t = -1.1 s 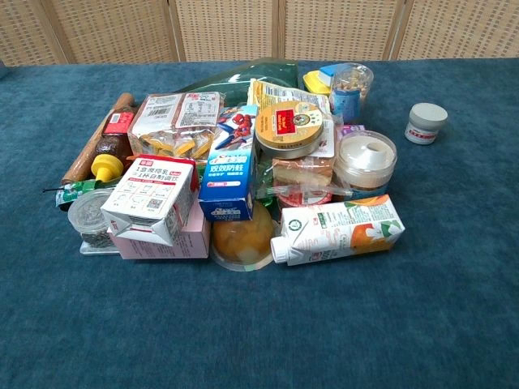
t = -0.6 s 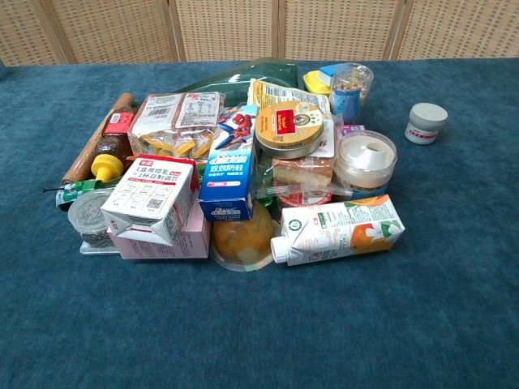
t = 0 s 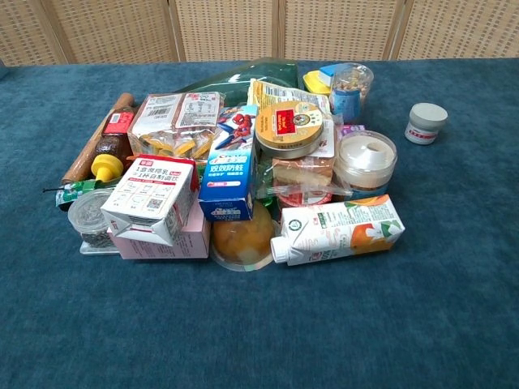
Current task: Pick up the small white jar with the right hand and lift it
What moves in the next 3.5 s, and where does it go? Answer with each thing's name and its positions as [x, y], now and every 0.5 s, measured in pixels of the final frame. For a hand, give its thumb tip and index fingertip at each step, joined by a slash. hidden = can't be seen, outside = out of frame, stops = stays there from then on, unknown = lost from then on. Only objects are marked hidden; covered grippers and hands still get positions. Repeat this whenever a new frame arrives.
small white jar: [425, 124] [425, 124] [425, 124] [425, 124] [425, 124] [427, 123] [448, 103] [467, 49]
five-fingered robot hand: outside [479, 116]/[450, 36] [449, 119]/[420, 51] [440, 122]/[414, 61] [435, 130]/[410, 75] [429, 129]/[416, 100] [450, 110]/[445, 81] [470, 53]/[466, 28]

